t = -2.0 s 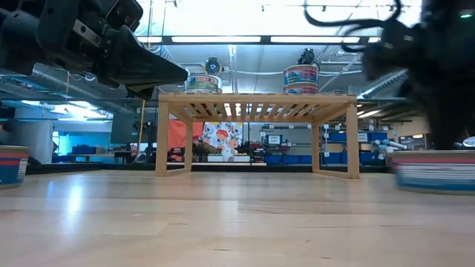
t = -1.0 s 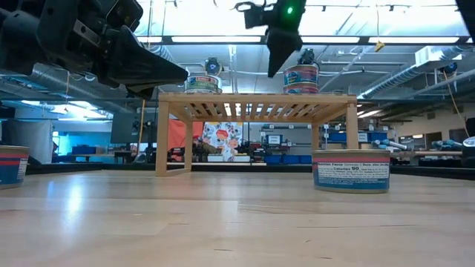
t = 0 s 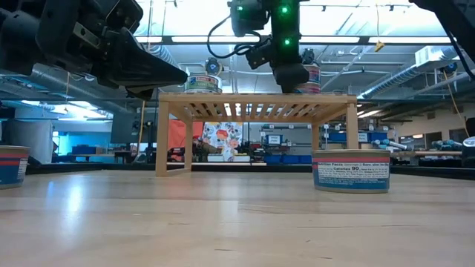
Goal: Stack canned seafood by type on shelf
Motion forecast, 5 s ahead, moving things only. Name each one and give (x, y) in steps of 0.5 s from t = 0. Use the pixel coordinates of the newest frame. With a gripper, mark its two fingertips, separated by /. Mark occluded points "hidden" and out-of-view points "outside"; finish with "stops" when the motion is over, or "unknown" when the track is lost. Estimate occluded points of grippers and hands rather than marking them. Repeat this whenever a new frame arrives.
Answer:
robot's right gripper: (287, 98)/(287, 98) (288, 98)/(288, 98) (284, 82)/(283, 82) (293, 90)/(293, 90) (300, 97)/(299, 97) (300, 98)/(300, 97) (296, 76)/(296, 76) (338, 36)/(338, 37) (373, 99)/(365, 102) (387, 137)/(376, 136) (378, 167)/(367, 160)

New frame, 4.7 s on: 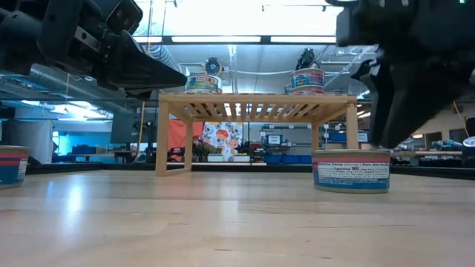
blue and pink tuna can: (351, 171) (345, 170) (317, 150) (295, 143) (285, 155) (275, 166) (271, 171) (271, 171) (271, 171) (270, 171) (270, 165)
robot's left gripper: (184, 80)/(184, 80) (184, 80)/(184, 80) (184, 80)/(184, 80) (182, 77)/(181, 77) (186, 64)/(182, 60) (233, 80)/(230, 84) (239, 118)/(235, 133) (243, 129)/(240, 136) (245, 145)/(240, 152) (244, 149)/(240, 156) (244, 150)/(244, 150)
robot's right gripper: (389, 147)/(377, 144) (371, 159)/(367, 157) (332, 120)/(332, 120) (290, 107)/(290, 107) (270, 110)/(270, 110) (268, 114)/(268, 114) (294, 128)/(294, 130) (309, 124)/(309, 125) (318, 110)/(317, 111) (319, 106)/(318, 107) (323, 102)/(322, 103)

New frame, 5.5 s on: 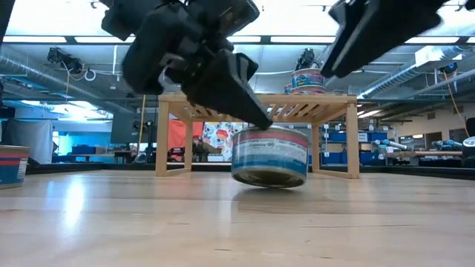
blue and pink tuna can: (270, 157) (281, 167) (284, 171) (280, 170) (276, 164) (271, 154) (259, 147) (259, 154) stops
robot's left gripper: (267, 125)/(267, 125) (289, 109)/(289, 109) (274, 130)/(274, 130) (260, 157)/(260, 157) (259, 168)/(259, 168) (255, 173)/(255, 173) (250, 178)/(250, 178) (253, 167)/(253, 167) (217, 124)/(217, 124) (204, 120)/(204, 120) (203, 121)/(203, 121)
robot's right gripper: (336, 77)/(324, 78) (317, 117)/(308, 97) (323, 147)/(314, 129) (320, 179)/(319, 177) (306, 163)/(305, 162) (295, 137)/(295, 136) (274, 117)/(274, 116) (269, 120)/(268, 120) (269, 114)/(267, 111) (270, 102)/(257, 97) (271, 123)/(253, 117)

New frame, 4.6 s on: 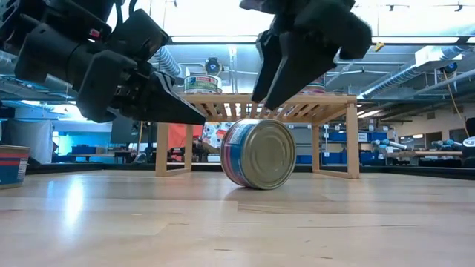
blue and pink tuna can: (258, 154) (260, 154) (259, 154) (256, 133) (246, 140) (246, 164) (246, 169) (246, 169) (248, 157) (264, 154) (265, 154)
robot's left gripper: (204, 120)/(204, 120) (203, 121)/(203, 121) (202, 123)/(202, 123) (202, 123)/(202, 123) (202, 123)/(202, 123) (201, 126)/(201, 126) (212, 132)/(212, 132) (234, 156)/(234, 156) (237, 164)/(237, 164) (234, 168)/(234, 168) (234, 168)/(234, 168)
robot's right gripper: (271, 108)/(256, 102) (274, 131)/(254, 124) (270, 130)/(256, 126) (265, 109)/(252, 106) (246, 35)/(244, 25) (263, 63)/(260, 63) (282, 169)/(282, 169) (260, 172)/(260, 172) (253, 144)/(253, 144) (249, 119)/(249, 119) (264, 99)/(265, 100)

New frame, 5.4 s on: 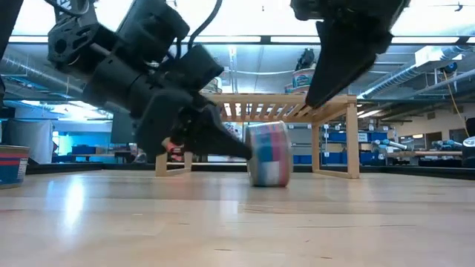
blue and pink tuna can: (269, 154) (272, 154) (279, 154) (280, 155) (276, 155) (272, 123) (268, 82) (266, 66) (269, 81) (270, 88) (269, 89)
robot's left gripper: (249, 156)/(249, 156) (267, 136)/(267, 136) (248, 137)/(248, 137) (245, 137)/(245, 137) (245, 137)/(245, 137) (242, 136)/(242, 136) stops
robot's right gripper: (309, 105)/(313, 108) (303, 110)/(313, 112) (281, 118)/(303, 121) (271, 135)/(295, 133) (279, 141)/(290, 137) (282, 117)/(285, 113) (268, 41)/(269, 28) (269, 67)/(269, 55) (269, 77)/(270, 67) (273, 91)/(272, 81) (270, 92)/(270, 72)

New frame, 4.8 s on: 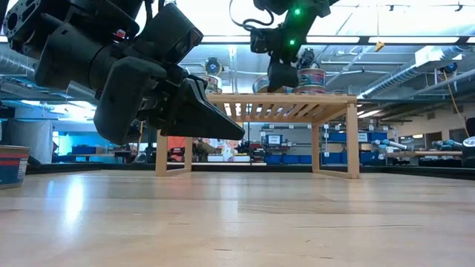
robot's left gripper: (241, 134)/(241, 134) (241, 134)/(241, 134) (241, 135)/(241, 135) (240, 136)/(240, 136) (240, 136)/(240, 136) (240, 136)/(240, 136) (241, 135)/(241, 135) (238, 132)/(238, 132) (204, 80)/(204, 80) outside outside
robot's right gripper: (270, 92)/(269, 76) (269, 90)/(269, 73) (256, 66)/(263, 64) (261, 88)/(261, 88) (268, 93)/(269, 93) (274, 94)/(274, 94) (263, 57)/(263, 57) (279, 38)/(279, 38) (307, 36)/(307, 37) (325, 52)/(324, 53) (328, 50)/(328, 51)

